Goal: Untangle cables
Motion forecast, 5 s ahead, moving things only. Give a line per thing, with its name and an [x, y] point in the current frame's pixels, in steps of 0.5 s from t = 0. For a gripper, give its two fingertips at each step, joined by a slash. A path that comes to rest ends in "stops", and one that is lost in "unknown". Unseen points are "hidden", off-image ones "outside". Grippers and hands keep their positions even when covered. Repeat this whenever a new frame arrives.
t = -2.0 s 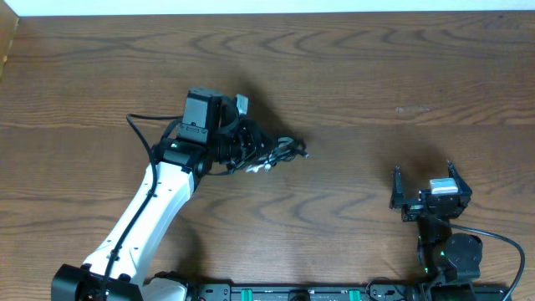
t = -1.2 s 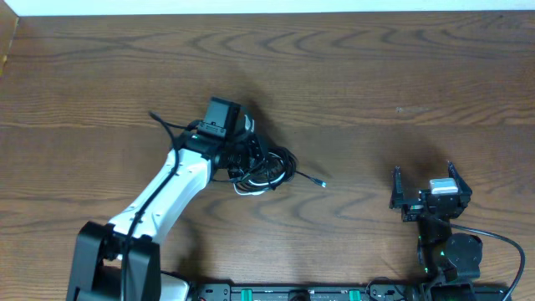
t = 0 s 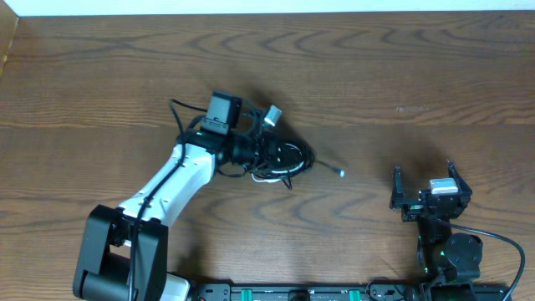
black cable: [284, 160] [287, 169] stops
robot's left gripper: [300, 162]/[300, 161] [290, 185]/[291, 185] [269, 192]/[285, 192] [268, 174]/[297, 171] [290, 178]/[320, 176] [283, 188]/[309, 189] [278, 198]/[297, 199] [283, 199]/[299, 200] [291, 200]/[292, 200] [299, 175]/[300, 174] [288, 164]/[290, 163]

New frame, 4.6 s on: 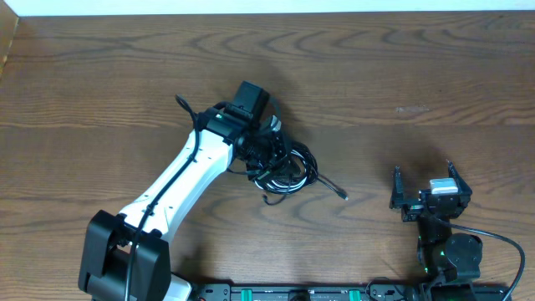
robot's left gripper: [298, 172]/[299, 171] [277, 164]/[282, 162] [239, 177]/[269, 168] [247, 171]/[279, 168] [273, 183]/[304, 185] [288, 188]/[314, 191] [286, 184]/[312, 187] [278, 168]/[311, 172] [288, 171]/[312, 171] [294, 180]/[315, 181] [296, 181]/[315, 182]

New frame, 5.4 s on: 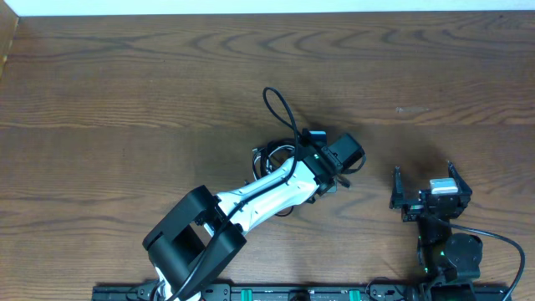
robot's left gripper: [301, 176]/[320, 177] [300, 173]/[318, 173] [300, 172]/[318, 173] [300, 172]/[318, 173] [302, 171]/[320, 171] [305, 170]/[319, 170] [311, 170]/[312, 170] [305, 174]/[316, 174] [309, 176]/[323, 179] [316, 172]/[331, 176] [313, 172]/[327, 175]

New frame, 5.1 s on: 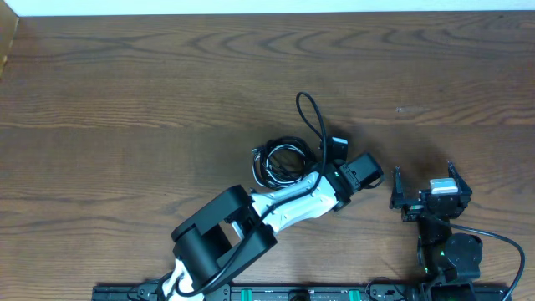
black cable: [288, 168] [292, 166] [298, 163] [304, 160] [313, 149] [313, 157] [334, 162] [334, 159] [340, 164] [347, 166] [356, 164]
white cable: [280, 167] [283, 165] [288, 163] [293, 160] [304, 157] [314, 163] [336, 171] [335, 167] [340, 174] [347, 177] [356, 175]
robot's left gripper: [312, 172]/[326, 176] [315, 172]/[327, 174] [317, 168]/[329, 170] [332, 167]/[333, 167] [338, 151]/[339, 151] [332, 153]/[333, 152] [347, 144]/[348, 143] [356, 135]/[356, 133] [360, 136]/[360, 135] [360, 145]/[361, 143] [366, 139]/[367, 138]

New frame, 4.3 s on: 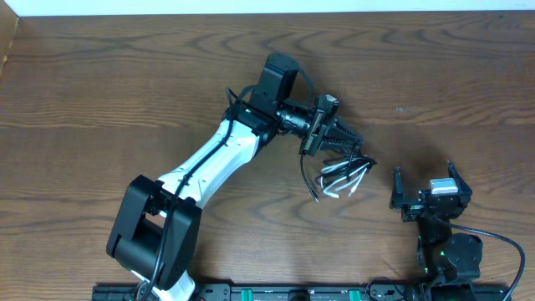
black cable: [343, 167] [352, 165] [362, 162] [368, 160] [367, 160] [365, 162] [362, 165] [360, 166] [359, 166] [342, 160] [342, 161]
white cable: [344, 178] [352, 176] [361, 174] [366, 172] [365, 171] [363, 173] [362, 175] [358, 176] [356, 176] [339, 171] [339, 169]
robot's left gripper: [360, 143]/[361, 141] [364, 137]/[365, 135] [377, 151]/[378, 150] [379, 153]/[379, 153] [379, 153]/[379, 153] [378, 154]/[379, 153] [377, 156]/[378, 155] [377, 156]/[378, 155] [377, 156]/[378, 155] [367, 145]/[368, 144] [367, 145]/[368, 144]
robot's right gripper: [397, 170]/[446, 165] [397, 170]/[446, 165] [397, 170]/[446, 165] [397, 170]/[446, 165] [397, 170]/[446, 165] [397, 170]/[446, 165] [394, 169]/[444, 162] [373, 176]/[414, 157] [361, 144]/[393, 131] [347, 150]/[364, 150] [337, 160]/[348, 159]

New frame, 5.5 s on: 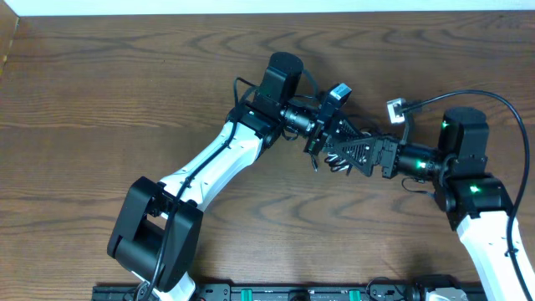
black cable: [343, 154] [345, 167] [346, 160] [347, 161] [348, 162] [349, 162] [347, 163] [337, 173] [340, 169] [353, 159] [361, 156]
white cable: [339, 159] [345, 178] [344, 171] [343, 171] [343, 172] [344, 173] [344, 173] [337, 186] [342, 184] [358, 174] [365, 171]
robot's left gripper: [367, 146]/[368, 145] [368, 143]/[368, 142] [368, 142]/[368, 141] [368, 141]/[368, 140] [368, 141]/[368, 140] [368, 141]/[368, 140] [368, 141]/[369, 139] [356, 140]/[365, 126] [350, 134]/[358, 127] [342, 135]/[351, 134] [315, 156]/[340, 161]
robot's right gripper: [337, 146]/[354, 142] [339, 159]/[356, 155] [338, 156]/[352, 145] [340, 166]/[351, 157] [345, 170]/[354, 166] [346, 169]/[356, 166] [342, 174]/[342, 174] [337, 176]/[337, 176] [348, 162]/[348, 162] [366, 146]/[366, 146] [369, 139]/[369, 139]

